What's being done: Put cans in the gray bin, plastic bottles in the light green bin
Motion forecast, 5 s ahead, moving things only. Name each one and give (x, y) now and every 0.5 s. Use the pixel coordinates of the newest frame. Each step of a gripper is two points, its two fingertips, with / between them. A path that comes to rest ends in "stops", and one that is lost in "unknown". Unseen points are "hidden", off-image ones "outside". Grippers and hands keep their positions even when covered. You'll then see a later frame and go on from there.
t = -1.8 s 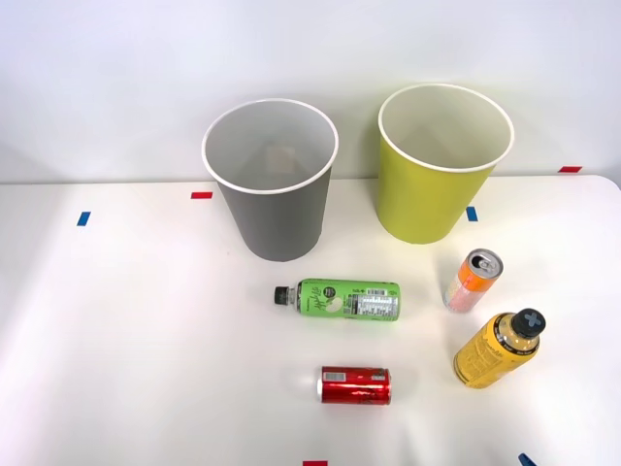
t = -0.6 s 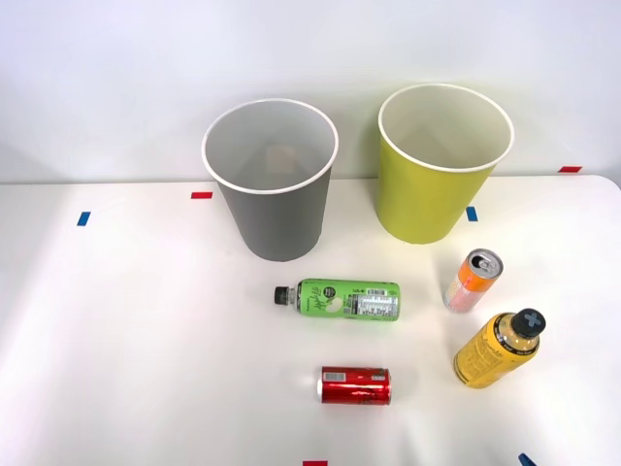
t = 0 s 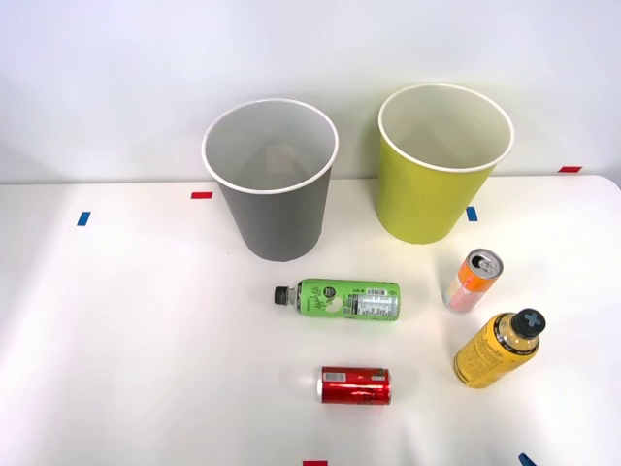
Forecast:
robot's right gripper: outside/(521, 461) outside/(521, 461) outside/(521, 461) outside/(520, 461) (465, 428)/(548, 422) (483, 423)/(568, 423) (475, 398)/(556, 398) (470, 367)/(548, 369) (465, 338)/(540, 341) (463, 323)/(535, 325) (475, 317)/(519, 317)

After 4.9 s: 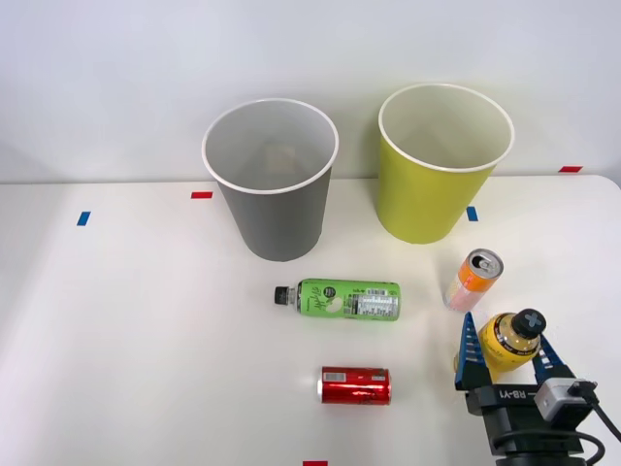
yellow plastic bottle with black cap: (498, 349) (503, 358) (505, 337) (511, 268) (501, 170) (487, 105) (473, 52) (473, 53) (428, 144) (418, 187) (436, 183)
robot's right gripper: (471, 317)/(523, 318) (492, 324)/(508, 324) (493, 308)/(510, 308) (496, 241)/(514, 239) (479, 142)/(496, 140) (469, 55)/(485, 56) (467, 12)/(482, 14) (465, 17)/(483, 19) (433, 24)/(497, 27) (454, 63)/(521, 60) (497, 156)/(571, 150)

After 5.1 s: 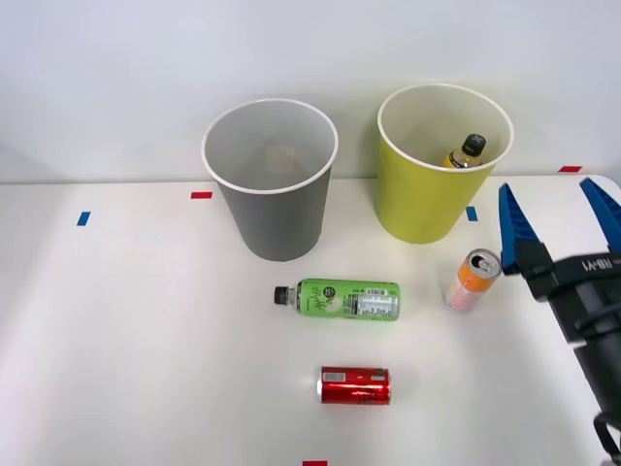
robot's right gripper: (509, 189)/(584, 184) (534, 280)/(608, 280) (544, 328)/outside (527, 347)/(600, 361) (490, 382)/(574, 381) (474, 442)/(562, 442) (459, 456)/(545, 458) stops

